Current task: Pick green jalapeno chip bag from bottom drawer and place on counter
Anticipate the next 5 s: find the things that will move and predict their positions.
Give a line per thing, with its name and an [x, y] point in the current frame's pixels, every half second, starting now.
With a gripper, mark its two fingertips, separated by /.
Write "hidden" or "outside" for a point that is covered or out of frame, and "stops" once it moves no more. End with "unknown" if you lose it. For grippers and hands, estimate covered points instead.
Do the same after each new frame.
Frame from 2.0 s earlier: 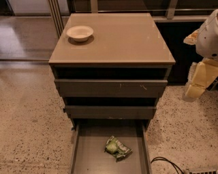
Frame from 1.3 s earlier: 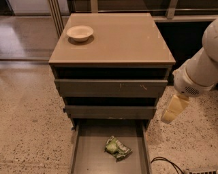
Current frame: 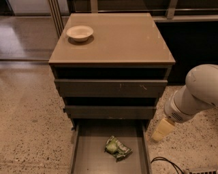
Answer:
robot gripper: [154, 141]/[167, 103] [140, 153]/[155, 115] [131, 160]/[147, 123] [125, 164]/[141, 130] [120, 168]/[136, 137] [116, 165]/[131, 142] [116, 162]/[131, 142] [115, 160]/[129, 142] [111, 160]/[126, 143] [108, 161]/[122, 144] [106, 161]/[120, 145]

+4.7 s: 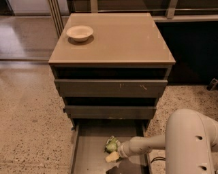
green jalapeno chip bag: [118, 149] [118, 149] [118, 147] [118, 147] [118, 146] [116, 147] [114, 149] [113, 149] [113, 148] [117, 138] [123, 127]
robot gripper: [107, 161]/[121, 144] [105, 161]/[120, 145] [104, 160]/[119, 145] [104, 158]/[118, 145] [107, 156]/[116, 146] [110, 153]/[115, 148] [110, 153]/[113, 149] [110, 151]/[112, 147] [111, 149]/[113, 146] [115, 140]/[117, 137] [120, 129]/[122, 126]

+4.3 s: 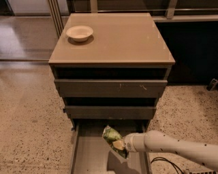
green jalapeno chip bag: [115, 142] [121, 131] [122, 128] [122, 117] [123, 99] [124, 76] [127, 64] [129, 57] [126, 52] [120, 48] [121, 45]
robot gripper: [113, 143]/[115, 140] [118, 133]/[120, 130] [119, 129]/[121, 126] [119, 119]/[121, 115] [120, 101]/[122, 98] [122, 78]/[123, 75] [125, 66]/[127, 63] [128, 59]/[129, 56] [124, 55]/[126, 51] [119, 51]/[120, 47] [120, 47]/[121, 43]

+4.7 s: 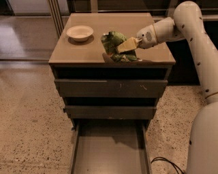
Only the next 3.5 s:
green jalapeno chip bag: [118, 47] [122, 43] [127, 40] [129, 37] [129, 36] [128, 37] [127, 38] [126, 39]
robot gripper: [117, 50]/[119, 46] [121, 46]/[122, 42] [125, 41]/[126, 38] [127, 38]/[128, 35] [126, 37]/[127, 34] [126, 39]/[127, 35] [125, 40]/[126, 36] [123, 41]/[126, 35]

